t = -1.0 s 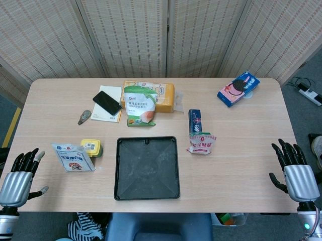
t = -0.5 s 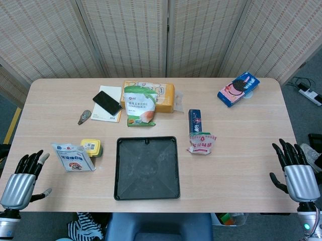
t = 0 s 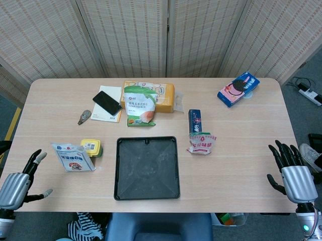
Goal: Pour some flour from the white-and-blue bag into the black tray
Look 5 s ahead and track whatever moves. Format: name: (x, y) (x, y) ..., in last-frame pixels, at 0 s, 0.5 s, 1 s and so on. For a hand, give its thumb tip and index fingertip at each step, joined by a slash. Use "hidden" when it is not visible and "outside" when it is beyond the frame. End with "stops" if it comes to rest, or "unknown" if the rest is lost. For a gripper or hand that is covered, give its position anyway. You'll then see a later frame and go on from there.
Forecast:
white-and-blue bag: (73, 158) (73, 158) (73, 158) (73, 158) (73, 158) (73, 158) (72, 158) (69, 159) (73, 166) (82, 172) (88, 170)
left robot hand: (52, 190)/(46, 153) (48, 189)/(39, 153) (42, 174)/(33, 145) (54, 173)/(47, 147) (66, 173)/(58, 151) (73, 174)/(65, 156) (75, 172)/(68, 159) (74, 170)/(66, 160) (77, 177)/(70, 166) (83, 183)/(79, 169) (87, 180)/(83, 166)
right robot hand: (268, 175)/(269, 146) (266, 177)/(267, 147) (264, 179)/(264, 150) (263, 179)/(262, 150) (259, 181)/(256, 152) (257, 183)/(253, 154) (257, 183)/(253, 155) (257, 183)/(253, 154) (256, 183)/(252, 154) (256, 184)/(252, 155) (255, 184)/(250, 156)

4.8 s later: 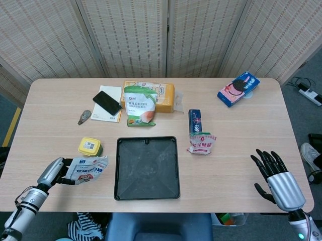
white-and-blue bag: (85, 169) (92, 171) (97, 168) (102, 168) (104, 169) (104, 169) (107, 170) (96, 165) (88, 164) (87, 165) (90, 167)
left robot hand: (84, 180)/(82, 165) (91, 180)/(85, 168) (93, 175)/(88, 163) (95, 173)/(92, 162) (96, 173)/(95, 163) (95, 172)/(95, 163) (100, 176)/(96, 164) (93, 174)/(88, 160) (86, 171)/(82, 159) (85, 171)/(80, 161) (84, 169)/(83, 153)

